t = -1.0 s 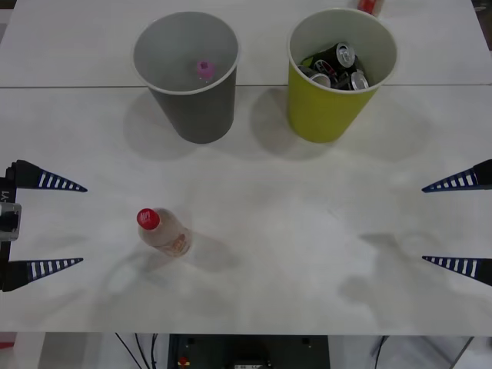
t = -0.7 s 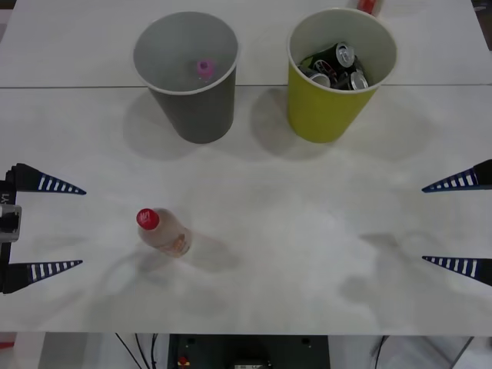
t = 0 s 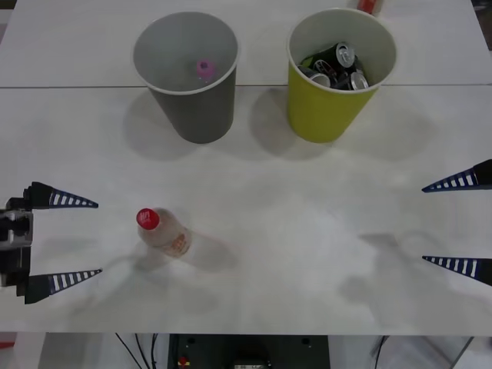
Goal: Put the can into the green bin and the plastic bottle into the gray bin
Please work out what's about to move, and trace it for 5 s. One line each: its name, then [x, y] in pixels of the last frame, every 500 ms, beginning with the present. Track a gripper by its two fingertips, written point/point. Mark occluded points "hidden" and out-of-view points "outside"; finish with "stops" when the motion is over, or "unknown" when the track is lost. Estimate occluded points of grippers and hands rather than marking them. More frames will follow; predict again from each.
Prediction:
clear plastic bottle with red cap: [165, 231] [165, 231] [165, 231] [165, 231] [165, 231] [165, 231] [168, 230] [155, 220] [124, 203] [95, 158] [90, 92]
robot's left gripper: [97, 270]/[94, 210] [120, 272]/[115, 215] [140, 269]/[131, 215] [164, 263]/[150, 212] [181, 255]/[166, 206] [190, 249]/[177, 210] [186, 234]/[182, 223] [174, 226]/[170, 215] [143, 210]/[140, 201] [108, 170]/[103, 161] [108, 110]/[102, 102]

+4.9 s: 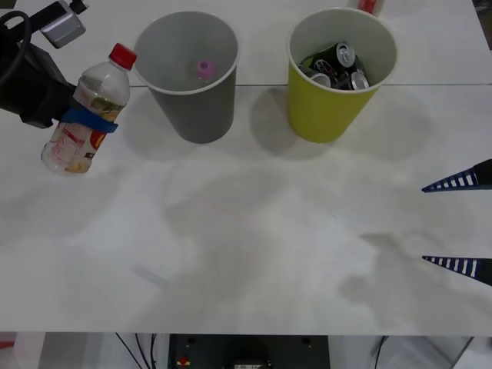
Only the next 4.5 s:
clear plastic bottle with red cap: [87, 115] [99, 34] [141, 3] [156, 34] [171, 65] [183, 90] [186, 91] stops
robot's left gripper: [108, 130]/[102, 122] [115, 43]/[108, 35] outside outside [195, 0]/outside [142, 34]/[113, 9] [95, 114]/[77, 71] [84, 183]/[77, 125] [87, 230]/[88, 168] [93, 246]/[97, 184]

